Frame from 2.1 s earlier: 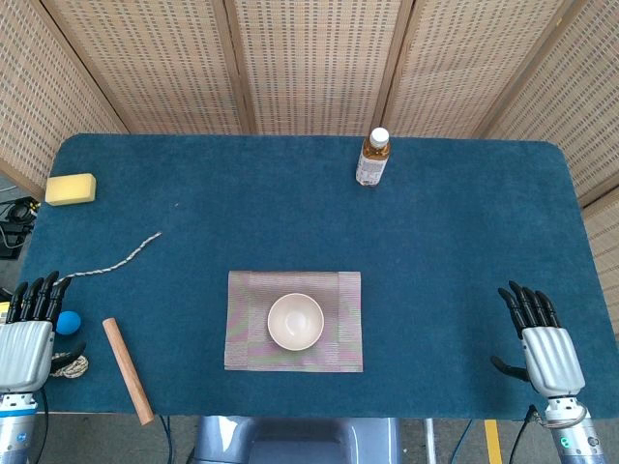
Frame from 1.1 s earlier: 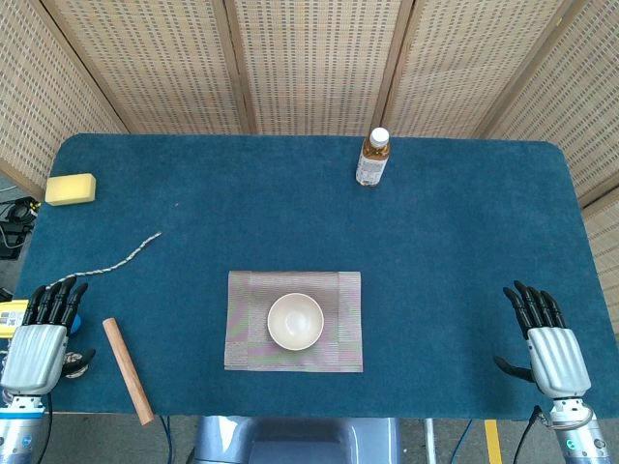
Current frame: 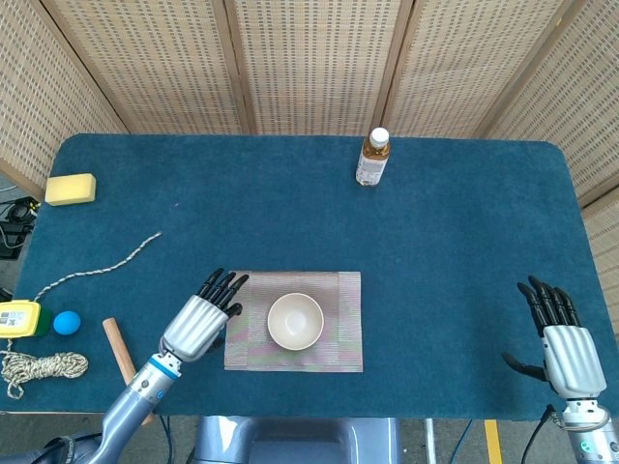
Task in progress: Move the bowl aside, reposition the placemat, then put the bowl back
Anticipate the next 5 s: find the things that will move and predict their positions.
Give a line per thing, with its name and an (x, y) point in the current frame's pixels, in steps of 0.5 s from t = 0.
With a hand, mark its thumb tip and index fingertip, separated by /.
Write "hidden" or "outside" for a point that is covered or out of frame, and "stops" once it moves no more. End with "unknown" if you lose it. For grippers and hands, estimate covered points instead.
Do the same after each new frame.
cream bowl: (295, 321) (295, 321) (295, 321) (293, 317) (240, 291) (170, 275) (129, 278) (119, 281) stops
left robot hand: (224, 339)/(241, 309) (253, 343)/(275, 313) (272, 339)/(293, 318) (273, 335)/(292, 318) (225, 311)/(238, 294) (157, 303)/(167, 283) (122, 309)/(125, 292) (117, 315)/(127, 268) (151, 321)/(162, 277) (204, 348)/(215, 329) (224, 363)/(238, 348)

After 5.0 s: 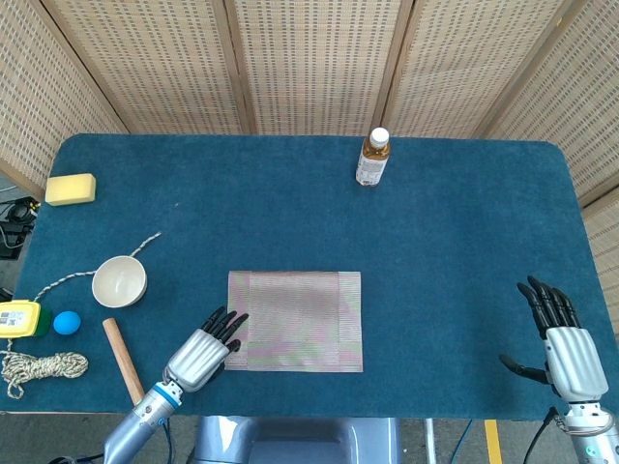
taupe woven placemat: (294, 321) (294, 321) (294, 321) (294, 321) (295, 321) (294, 320) (292, 318) (290, 309) (292, 285) (294, 277) (294, 277)
left robot hand: (224, 363)/(238, 348) (219, 367)/(232, 350) (221, 365)/(232, 350) (226, 364)/(234, 353) (227, 364)/(232, 356) (228, 341)/(233, 333) (230, 304)/(236, 294) (228, 250)/(232, 240) (221, 210)/(225, 193) (206, 222)/(214, 167) (169, 266)/(170, 201)
right robot hand: (500, 356)/(517, 283) (500, 356)/(519, 283) (501, 356)/(519, 283) (501, 356)/(520, 283) (501, 356)/(520, 283) (503, 353)/(522, 282) (506, 350)/(525, 279) (511, 344)/(531, 274) (510, 341)/(531, 273) (506, 344)/(525, 276) (493, 352)/(506, 282)

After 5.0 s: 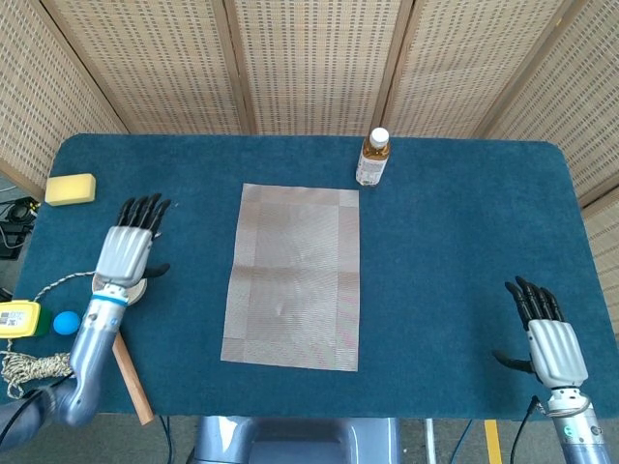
left robot hand: (169, 266)/(170, 201) (116, 314)/(106, 247) (98, 329)/(82, 262) (94, 328)/(78, 261) (93, 328)/(76, 261) (92, 328)/(75, 261) (93, 328)/(76, 261) (95, 328)/(78, 260) stops
right robot hand: (493, 352)/(506, 282) (462, 364)/(465, 294) (405, 377)/(398, 309) (363, 383)/(356, 316) (350, 380)/(351, 314) (345, 378)/(348, 315) (342, 373)/(346, 311) (342, 365)/(346, 311) (345, 354)/(347, 326) (348, 349)/(351, 337) (354, 349)/(356, 339)

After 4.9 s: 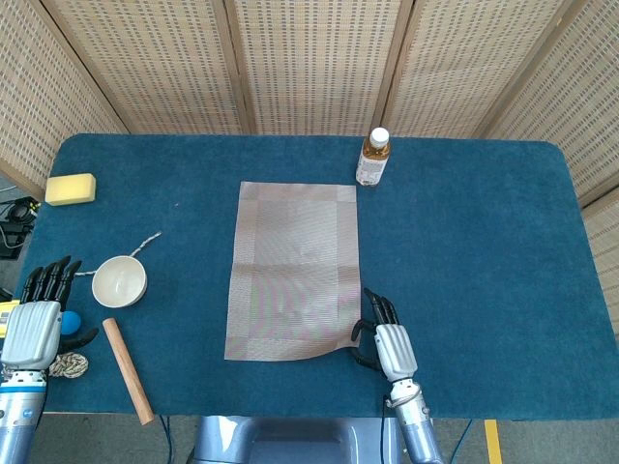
taupe woven placemat: (295, 273) (302, 274) (332, 297) (349, 293) stops
left robot hand: (98, 329)/(81, 261) (99, 329)/(81, 261) (102, 330)/(87, 262) (102, 329)/(86, 262) (102, 328)/(87, 261) (106, 329)/(94, 262) (132, 318)/(132, 252) (190, 285)/(206, 234) (220, 267)/(237, 230) (238, 258)/(254, 227) (249, 253)/(265, 228)
right robot hand: (351, 348)/(353, 339) (368, 351)/(368, 339) (426, 351)/(425, 339) (463, 316)/(467, 308) (488, 277)/(495, 276) (477, 305)/(488, 273) (489, 330)/(506, 276) (494, 330)/(514, 276) (501, 326)/(522, 272) (505, 321)/(529, 269) (508, 320)/(532, 266)

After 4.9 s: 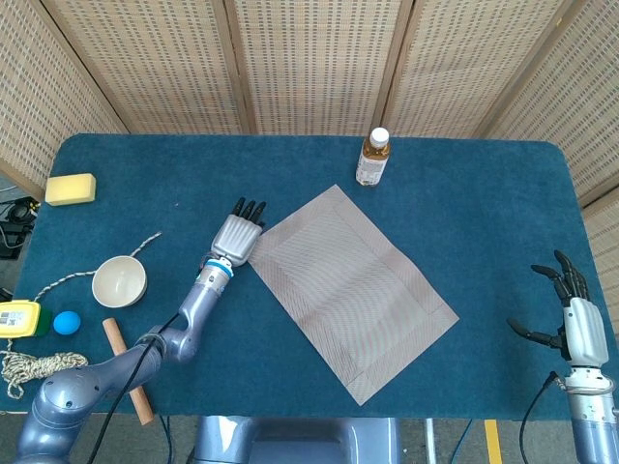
taupe woven placemat: (347, 294) (354, 295) (362, 296) (362, 296) (360, 295) (354, 295) (347, 299) (335, 308) (337, 315) (339, 320) (341, 324)
left robot hand: (248, 253)/(263, 228) (256, 251)/(271, 229) (266, 248)/(278, 230) (269, 248)/(278, 235) (267, 247)/(275, 236) (259, 253)/(266, 241) (245, 281)/(253, 270) (233, 314)/(241, 304) (246, 340)/(254, 333) (257, 360)/(266, 355) (260, 373)/(272, 365)
right robot hand: (508, 320)/(532, 267) (509, 319)/(533, 265) (509, 317)/(535, 265) (509, 317)/(536, 264) (507, 318)/(533, 265) (504, 322)/(529, 267) (500, 328)/(525, 271) (498, 331)/(522, 274) stops

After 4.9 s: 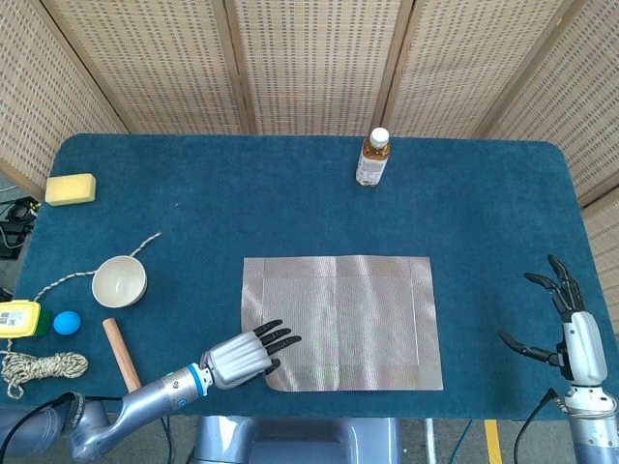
cream bowl: (119, 281) (119, 281) (119, 281) (119, 281) (119, 281) (121, 280) (139, 278) (197, 281) (284, 299) (326, 310) (332, 312)
left robot hand: (264, 373)/(272, 369) (242, 375)/(275, 349) (201, 362)/(233, 323) (132, 333)/(147, 300) (102, 313)/(105, 295) (113, 309)/(115, 299) (130, 307)/(133, 299) (181, 308)/(185, 300) (263, 319)/(272, 307) (304, 327)/(320, 308) (283, 323)/(305, 287)
right robot hand: (499, 333)/(524, 275) (495, 335)/(520, 277) (486, 346)/(507, 285) (477, 358)/(494, 296) (474, 362)/(490, 300) (475, 362)/(491, 300) (475, 361)/(492, 299) (481, 358)/(500, 296) (492, 353)/(514, 290) (496, 352)/(521, 289) (495, 352)/(520, 288)

